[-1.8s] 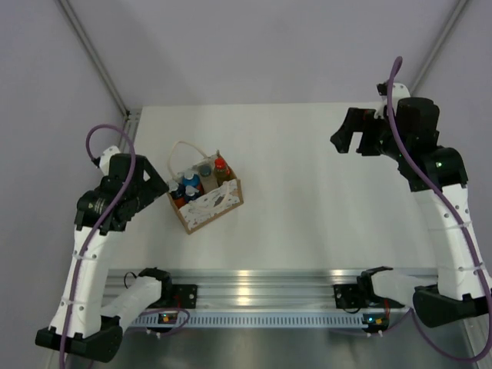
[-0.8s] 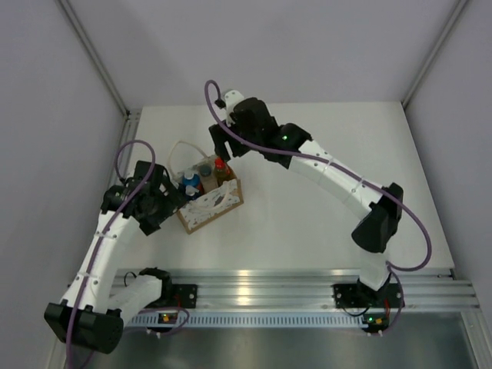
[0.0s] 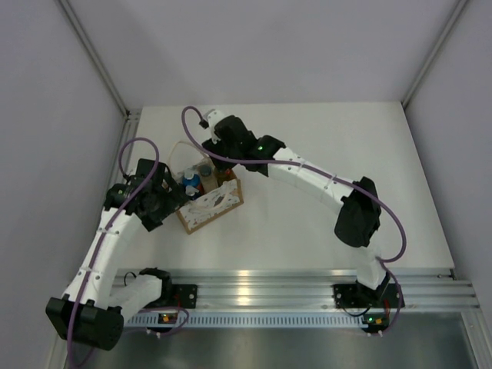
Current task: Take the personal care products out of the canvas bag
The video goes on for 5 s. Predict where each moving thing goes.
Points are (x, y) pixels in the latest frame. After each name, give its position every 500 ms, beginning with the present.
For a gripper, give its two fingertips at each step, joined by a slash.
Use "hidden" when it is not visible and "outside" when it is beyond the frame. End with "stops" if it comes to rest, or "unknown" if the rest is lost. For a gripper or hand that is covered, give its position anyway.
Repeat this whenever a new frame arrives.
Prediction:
yellow bottle with red cap: (223, 178) (223, 178) (223, 178) (223, 178) (223, 178) (223, 178) (223, 177) (223, 175) (223, 173) (223, 168) (225, 157)
robot's right gripper: (214, 163)/(225, 155) (216, 169)/(224, 162) (216, 168)/(223, 162) (215, 168)/(224, 161) (217, 168)/(226, 162) (219, 167)/(226, 163) (219, 167)/(225, 163) (219, 166)/(225, 162) (218, 163)/(224, 159) (218, 160)/(224, 155) (216, 139)/(223, 134)

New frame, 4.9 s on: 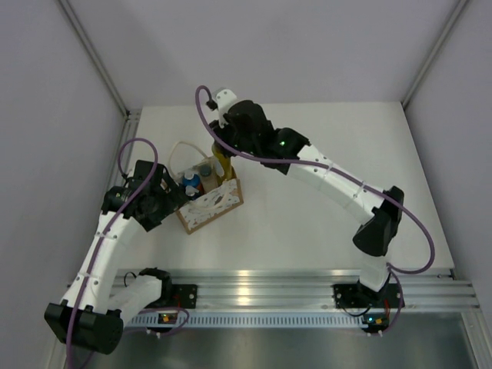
yellow bottle with red cap: (223, 160) (235, 147) (252, 150) (265, 166) (271, 169) stops
robot's left gripper: (160, 222)/(184, 204) (160, 222)/(184, 204) (160, 222)/(184, 204) (160, 222)/(184, 204) (160, 222)/(184, 204) (161, 222)/(184, 204) (161, 222)/(184, 204) (159, 224)/(181, 205) (161, 226)/(182, 208) (162, 227)/(182, 210) (171, 219)/(181, 210)
robot's right gripper: (216, 143)/(223, 138) (225, 124)/(232, 119) (249, 117)/(257, 114) (264, 151)/(271, 148) (273, 148)/(280, 145) (272, 152)/(278, 149) (265, 147)/(281, 140) (221, 136)/(235, 126) (202, 168)/(214, 160) (202, 183)/(215, 175) (202, 182)/(214, 174)

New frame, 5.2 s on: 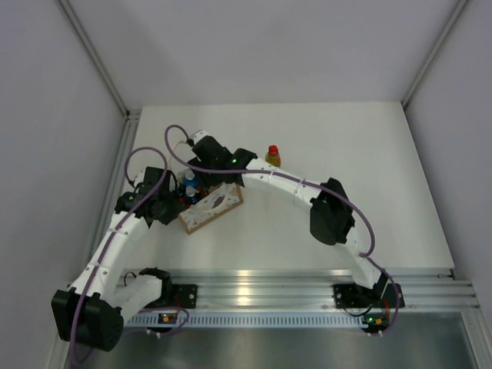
clear bottle with dark cap: hidden hidden hidden hidden (216, 164) (240, 144) (315, 136) (326, 144) (315, 151) stops
robot's right gripper: (203, 184)/(215, 175) (206, 184)/(216, 178) (207, 183)/(216, 176) (208, 176)/(218, 169) (208, 156)/(219, 149) (228, 127)/(241, 120) (321, 99)/(337, 98) (327, 133)/(340, 133) (311, 142)/(323, 141) (303, 127)/(319, 124) (241, 131)/(257, 121)

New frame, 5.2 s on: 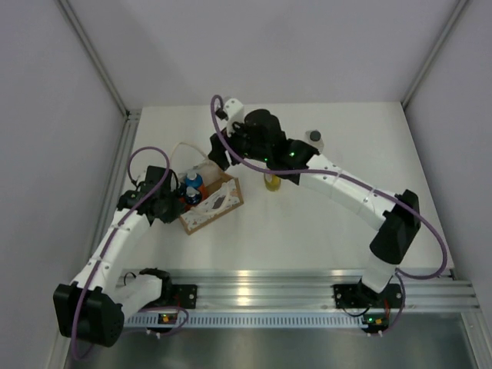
orange bottle with light blue top: (197, 187) (197, 187) (197, 187) (197, 187) (197, 187) (197, 187) (197, 187) (197, 187) (200, 180) (202, 162) (220, 156)
robot's right gripper: (210, 155)/(223, 142) (188, 178)/(196, 167) (190, 177)/(195, 169) (190, 176)/(193, 171) (190, 175)/(192, 172) (189, 177)/(192, 172) (188, 177)/(190, 173) (188, 175)/(190, 172) (191, 168)/(193, 164) (192, 144)/(196, 140) (211, 131)/(215, 127)

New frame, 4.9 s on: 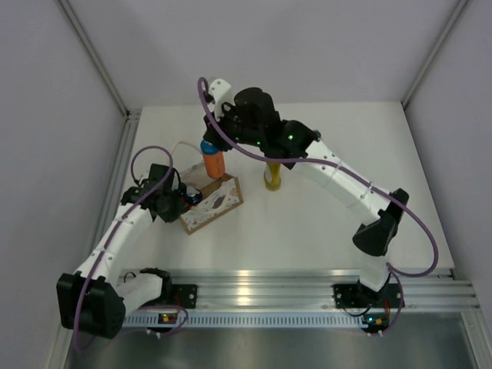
orange bottle with light blue top: (213, 158) (251, 149) (291, 149) (318, 157) (314, 166) (307, 173) stops
robot's right gripper: (205, 136)/(209, 132) (246, 117)/(251, 115) (297, 113)/(303, 112) (323, 135)/(328, 135) (317, 146)/(322, 146) (309, 153)/(314, 153) (295, 133)/(311, 130) (206, 162)/(216, 151) (189, 188)/(197, 176) (186, 191)/(193, 180) (187, 192)/(193, 182)

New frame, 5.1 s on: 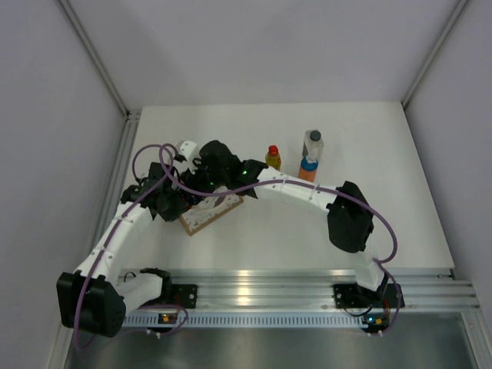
orange bottle with dark blue top: (195, 200) (195, 200) (196, 199) (200, 195) (204, 184) (213, 166) (249, 149) (292, 156) (334, 153) (344, 158) (339, 158)
robot's right gripper: (188, 193)/(194, 183) (189, 193)/(193, 186) (190, 190)/(192, 187) (194, 184)/(196, 181) (194, 168)/(197, 164) (201, 146)/(204, 142) (246, 121)/(251, 118) (293, 130)/(297, 128) (340, 124)/(345, 123) (352, 131)/(357, 131) (344, 139)/(348, 139)

